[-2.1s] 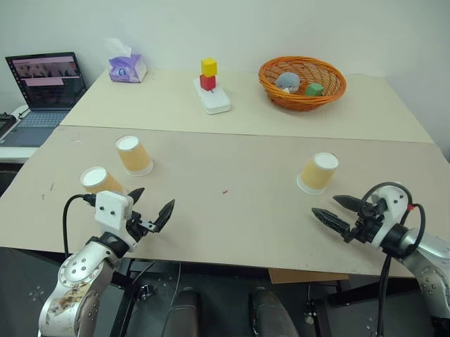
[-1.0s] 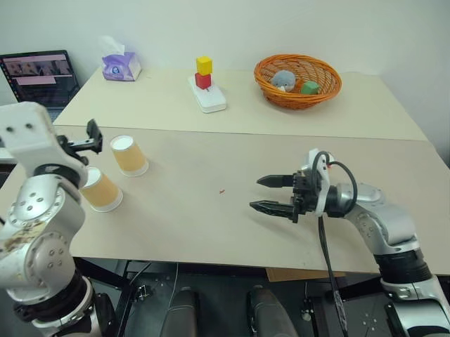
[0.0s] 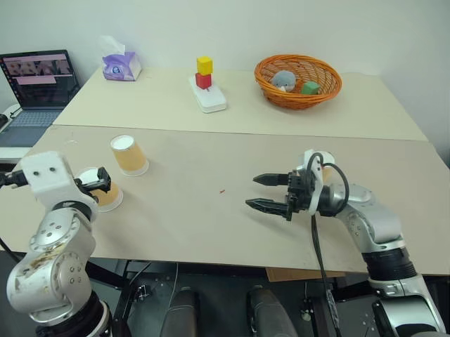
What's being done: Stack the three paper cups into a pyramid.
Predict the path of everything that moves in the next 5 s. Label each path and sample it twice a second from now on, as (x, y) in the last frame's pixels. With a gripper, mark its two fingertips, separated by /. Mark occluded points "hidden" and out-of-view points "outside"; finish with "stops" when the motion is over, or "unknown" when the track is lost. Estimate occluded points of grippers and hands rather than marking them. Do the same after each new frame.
tan paper cup: (101, 190) (101, 189) (101, 188) (92, 127) (145, 106) (205, 133) (234, 164) (239, 176) (243, 187) stops
left gripper: (62, 172)/(103, 168) (71, 176)/(107, 174) (82, 179)/(110, 181) (71, 124)/(104, 126) (127, 103)/(157, 108) (192, 127)/(212, 136) (225, 155)/(238, 168) (230, 159)/(244, 179) (225, 158)/(240, 181) (173, 134)/(200, 143) (128, 124)/(164, 121)
right gripper: (252, 180)/(245, 201) (255, 180)/(246, 201) (256, 179)/(247, 201) (259, 177)/(250, 198) (263, 179)/(254, 199) (280, 183)/(270, 205) (302, 186)/(288, 209) (300, 186)/(286, 209) (298, 186)/(284, 208) (296, 184)/(282, 205) (292, 184)/(280, 205)

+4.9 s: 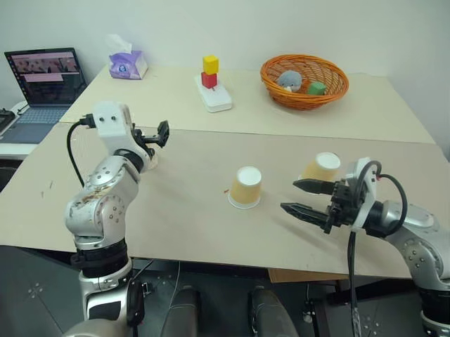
tan paper cup: (137, 152) (137, 152) (137, 152) (139, 149) (146, 138) (153, 126) (178, 138) (199, 171) (207, 178) (210, 181) (212, 184)
left gripper: (129, 124)/(166, 121) (124, 127)/(158, 124) (119, 130)/(150, 127) (119, 130)/(145, 127) (128, 122)/(154, 121) (137, 114)/(163, 115) (163, 122)/(188, 134) (188, 151)/(207, 170) (198, 157)/(214, 178) (202, 160)/(217, 182) (206, 161)/(220, 185)
right gripper: (292, 183)/(280, 204) (292, 185)/(279, 206) (291, 187)/(279, 208) (291, 188)/(279, 209) (292, 188)/(279, 209) (292, 187)/(280, 209) (293, 187)/(280, 208) (295, 187)/(282, 208) (297, 188)/(283, 209) (302, 187)/(287, 209) (302, 187)/(288, 209)

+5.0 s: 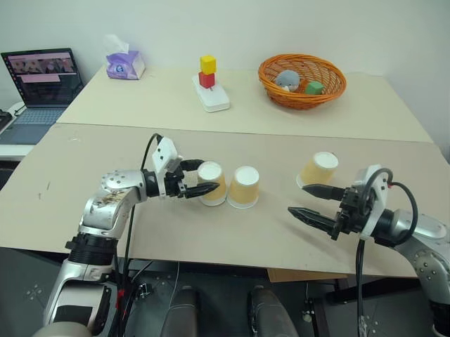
tan paper cup: (316, 173) (316, 173) (316, 173) (316, 173) (315, 169) (314, 168) (307, 161) (277, 134) (243, 121) (233, 143) (218, 156)
left gripper: (206, 161)/(220, 185) (199, 135)/(217, 156) (227, 99)/(240, 136) (240, 162)/(245, 199) (233, 167)/(241, 201) (230, 165)/(239, 199) (224, 166)/(235, 198) (201, 169)/(213, 198) (181, 172)/(195, 197) (187, 176)/(200, 202) (188, 177)/(202, 202)
right gripper: (302, 187)/(288, 209) (303, 187)/(288, 209) (335, 174)/(316, 192) (349, 166)/(325, 180) (339, 154)/(315, 167) (328, 150)/(308, 162) (320, 142)/(305, 153) (290, 109)/(277, 126) (254, 91)/(243, 112) (241, 113)/(233, 135) (222, 127)/(216, 148)

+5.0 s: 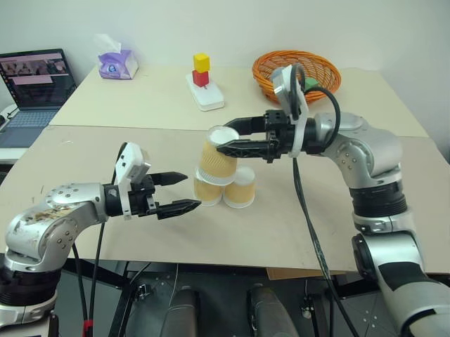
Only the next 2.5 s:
tan paper cup: (218, 156) (221, 156) (224, 157) stops
left gripper: (188, 177)/(202, 202) (189, 178)/(203, 203) (190, 179)/(204, 203) (183, 173)/(198, 195) (163, 159)/(181, 175) (136, 153)/(156, 159)
right gripper: (222, 127)/(216, 148) (224, 128)/(218, 149) (227, 129)/(220, 150) (243, 126)/(235, 147) (279, 118)/(267, 135) (326, 119)/(307, 127)

